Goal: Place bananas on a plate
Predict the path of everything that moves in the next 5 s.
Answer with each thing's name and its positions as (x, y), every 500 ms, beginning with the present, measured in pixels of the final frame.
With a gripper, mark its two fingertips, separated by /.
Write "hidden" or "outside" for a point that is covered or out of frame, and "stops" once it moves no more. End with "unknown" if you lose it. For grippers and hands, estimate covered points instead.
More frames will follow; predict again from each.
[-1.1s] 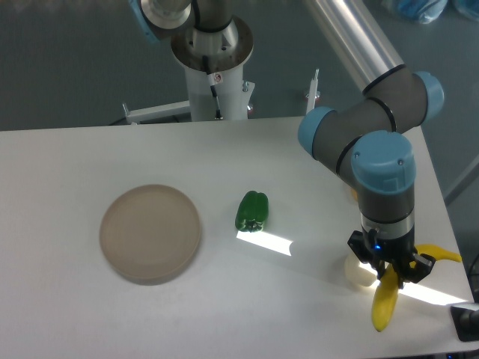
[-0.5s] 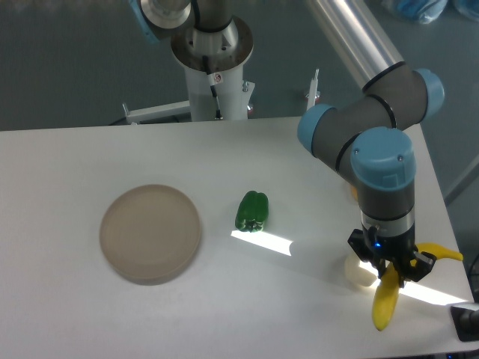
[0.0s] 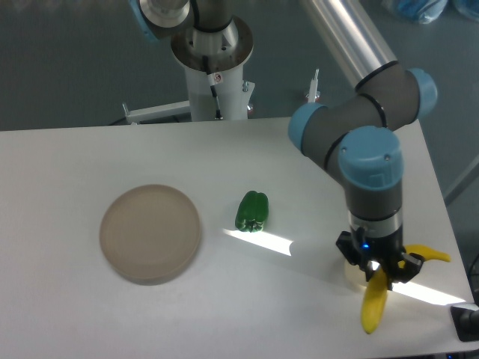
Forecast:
yellow banana: (388, 275) (337, 266) (261, 244) (191, 224) (147, 214) (145, 215) (147, 216) stops
gripper: (391, 287)/(379, 281) (335, 278)/(322, 275) (255, 249)/(244, 247) (189, 234)/(179, 232) (145, 221)/(136, 220) (142, 224)/(133, 222) (144, 225)/(135, 223) (149, 226)/(139, 224) (155, 227)/(132, 222) (165, 226)/(129, 219) (192, 231)/(155, 223)

